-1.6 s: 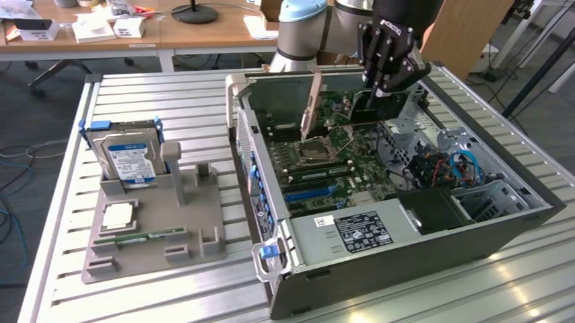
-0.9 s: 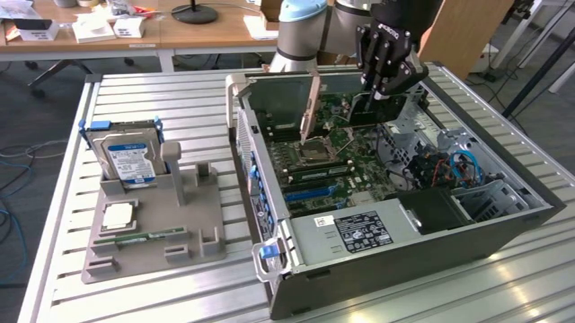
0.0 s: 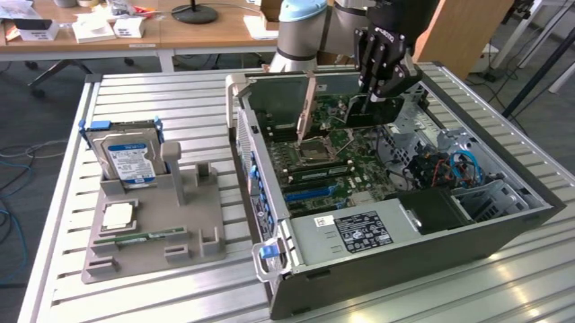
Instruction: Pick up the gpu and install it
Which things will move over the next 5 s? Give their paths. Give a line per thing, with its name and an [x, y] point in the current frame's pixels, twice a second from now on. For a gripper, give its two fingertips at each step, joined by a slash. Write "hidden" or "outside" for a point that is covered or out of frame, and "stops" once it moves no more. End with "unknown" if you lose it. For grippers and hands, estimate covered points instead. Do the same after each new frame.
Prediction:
graphics card with metal bracket: [350, 111] [349, 114] [348, 118] [346, 121] [344, 125] [342, 129] [340, 133] [338, 136] [338, 138] [337, 140] [336, 144]
gripper: [362, 107]/[366, 113] [361, 108]/[366, 114] [359, 112]/[364, 119] [357, 117]/[362, 124] [355, 121]/[359, 128] [352, 126]/[357, 133] [350, 130]/[354, 137] [348, 135]/[352, 141] [347, 135]/[352, 142] [347, 137]/[351, 143] [346, 141]/[349, 147]

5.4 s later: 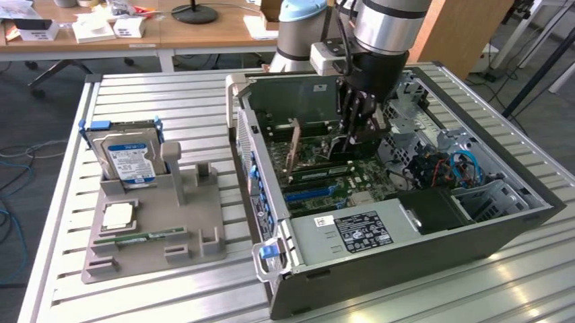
graphics card with metal bracket: [335, 147] [334, 150] [333, 153] [333, 155] [331, 158] [330, 160] [330, 162] [329, 163] [328, 165] stops
gripper: [344, 144]/[348, 150] [343, 147]/[346, 154] [341, 151]/[345, 157] [341, 151]/[345, 158] [340, 155]/[343, 162] [339, 158]/[342, 165] [338, 161]/[341, 167] [338, 161]/[341, 168] [337, 163]/[340, 170] stops

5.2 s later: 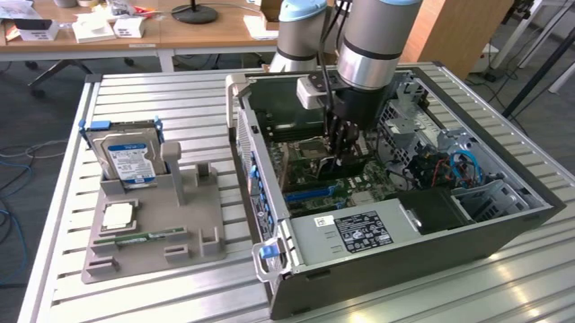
graphics card with metal bracket: [323, 167] [322, 168] [321, 170] [321, 171] [318, 171] [316, 171] stops
gripper: [332, 164]/[336, 171] [331, 166]/[335, 172] [330, 168]/[333, 175] [329, 169]/[333, 176] [327, 169]/[331, 176] [325, 170]/[329, 176] stops

